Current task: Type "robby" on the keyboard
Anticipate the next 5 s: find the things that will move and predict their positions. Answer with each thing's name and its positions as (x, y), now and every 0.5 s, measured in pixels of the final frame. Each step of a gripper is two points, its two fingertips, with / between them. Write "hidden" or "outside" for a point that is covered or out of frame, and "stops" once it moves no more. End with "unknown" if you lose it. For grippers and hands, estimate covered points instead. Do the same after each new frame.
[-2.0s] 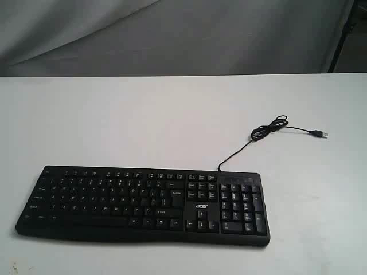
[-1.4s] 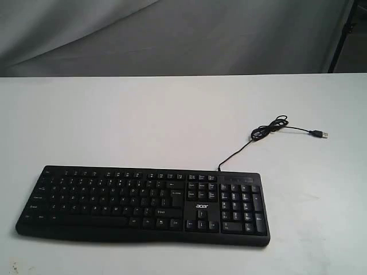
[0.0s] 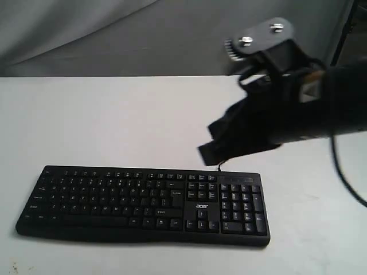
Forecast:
robot's right gripper: (210, 130)/(210, 130) (88, 131)/(88, 131) (85, 171)/(85, 171) (71, 180)/(71, 180) (76, 181)/(76, 181) (76, 181)/(76, 181) (79, 186)/(79, 186) (85, 168)/(85, 168) (131, 183)/(131, 183) stops

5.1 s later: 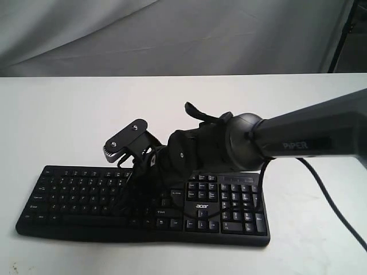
robot's right gripper: (133, 185)/(133, 185) (130, 179)/(130, 179) (88, 189)/(88, 189) (87, 202)/(87, 202) (89, 203)/(89, 203) (91, 207)/(91, 207) (90, 204)/(90, 204) (87, 197)/(87, 197) (97, 183)/(97, 183) (98, 182)/(98, 182) (99, 185)/(99, 185)

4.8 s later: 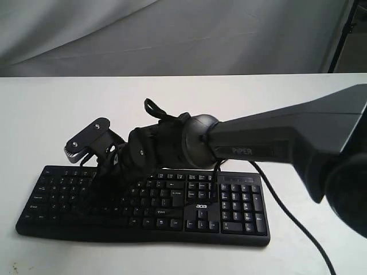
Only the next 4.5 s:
robot's right gripper: (99, 185)/(99, 185) (98, 182)/(98, 182) (123, 144)/(123, 144) (203, 157)/(203, 157) (287, 102)/(287, 102) outside outside outside outside outside

